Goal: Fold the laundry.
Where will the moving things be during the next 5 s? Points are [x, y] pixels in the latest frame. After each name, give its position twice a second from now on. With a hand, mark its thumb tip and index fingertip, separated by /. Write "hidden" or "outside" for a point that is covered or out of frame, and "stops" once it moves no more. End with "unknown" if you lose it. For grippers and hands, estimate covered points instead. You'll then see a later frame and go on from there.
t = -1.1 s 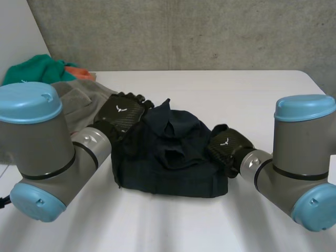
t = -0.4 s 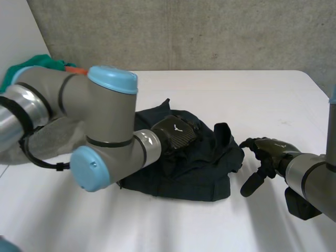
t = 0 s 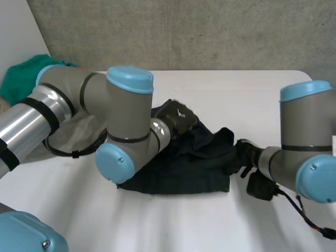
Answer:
dark navy shorts: [174, 152] [179, 63] [177, 72] [175, 107] [172, 142] [150, 50] [168, 126] [173, 136] [175, 131] [172, 110] [170, 102]
left black robot hand: [189, 129]/[196, 120] [127, 34]/[132, 22] [120, 51]/[124, 38] [126, 96]/[132, 82] [132, 142]/[139, 126] outside [123, 73]/[129, 24] [121, 100]/[128, 61] [117, 134]/[127, 107] [108, 115]/[118, 99] [102, 71]/[108, 63]
right black robot hand: [228, 171]/[230, 156] [227, 42]/[222, 30] [223, 59]/[217, 47] [219, 114]/[214, 99] [215, 168]/[210, 152] outside [240, 79]/[236, 42] [230, 102]/[224, 71] [218, 130]/[209, 108] [225, 117]/[215, 101] [241, 79]/[233, 67]

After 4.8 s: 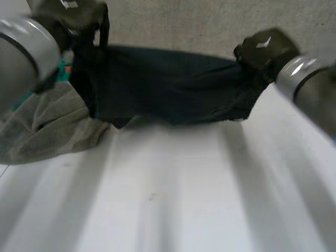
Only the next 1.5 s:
dark navy shorts: [165, 84] [177, 129] stops
left black robot hand: [98, 55]/[104, 46] [107, 94]/[115, 88] [118, 130]/[126, 120] [128, 165]/[137, 153]
right black robot hand: [245, 71]/[237, 58] [235, 91]/[227, 80] [235, 123]/[227, 111] [236, 155]/[227, 142]

